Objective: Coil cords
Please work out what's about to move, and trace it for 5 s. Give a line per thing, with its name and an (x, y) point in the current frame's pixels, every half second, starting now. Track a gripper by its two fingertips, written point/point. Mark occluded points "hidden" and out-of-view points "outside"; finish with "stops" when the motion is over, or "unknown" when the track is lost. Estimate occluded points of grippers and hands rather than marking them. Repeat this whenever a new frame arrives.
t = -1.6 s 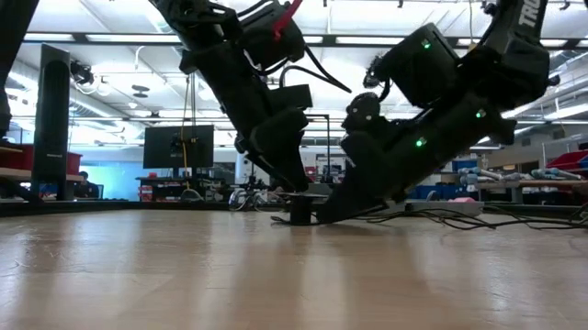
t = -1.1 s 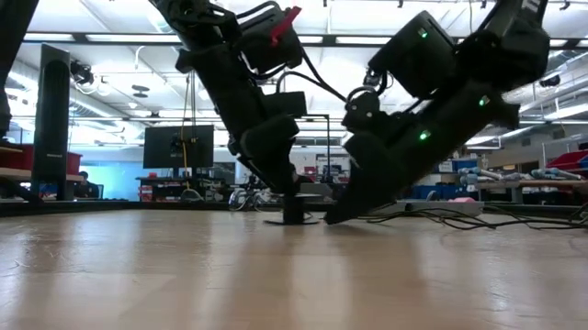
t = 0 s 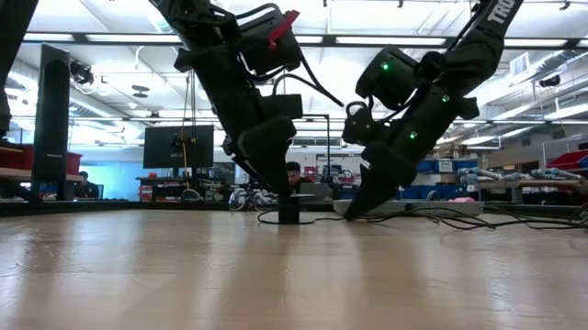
black spool: (288, 209) (268, 208) (255, 208) stops
thin black cord: (454, 219) (462, 220) (476, 219) (484, 217) (478, 217) stops
robot's left gripper: (271, 192)/(286, 201) (250, 184)/(265, 196) (233, 187)/(247, 200) (235, 187)/(250, 199) (256, 154)/(271, 159) (230, 125)/(239, 114) (194, 127)/(187, 103) (177, 132)/(165, 107) (168, 109)/(150, 82) (158, 93)/(130, 65) (160, 86)/(132, 57)
robot's right gripper: (349, 222)/(351, 220) (383, 234)/(383, 234) (495, 220)/(495, 220) (541, 206)/(541, 206) (456, 175)/(455, 174) (463, 178)/(462, 178) (457, 145)/(455, 146) (470, 140)/(467, 144) stops

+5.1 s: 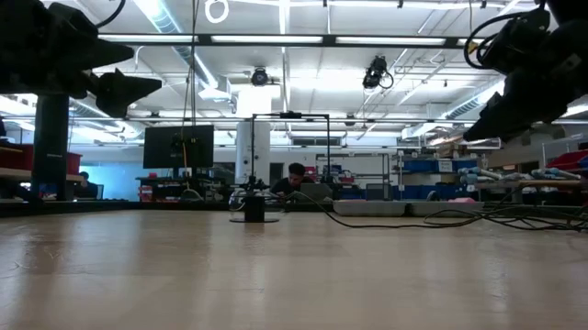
robot's right gripper: (469, 135)/(465, 138) (478, 115)/(473, 120) (469, 82)/(464, 86) (468, 86)/(463, 91) (468, 85)/(464, 90) (482, 83)/(475, 88) (469, 88)/(464, 91) (468, 82)/(463, 86) (468, 127)/(463, 130) (471, 154)/(466, 156) (469, 152)/(465, 153)

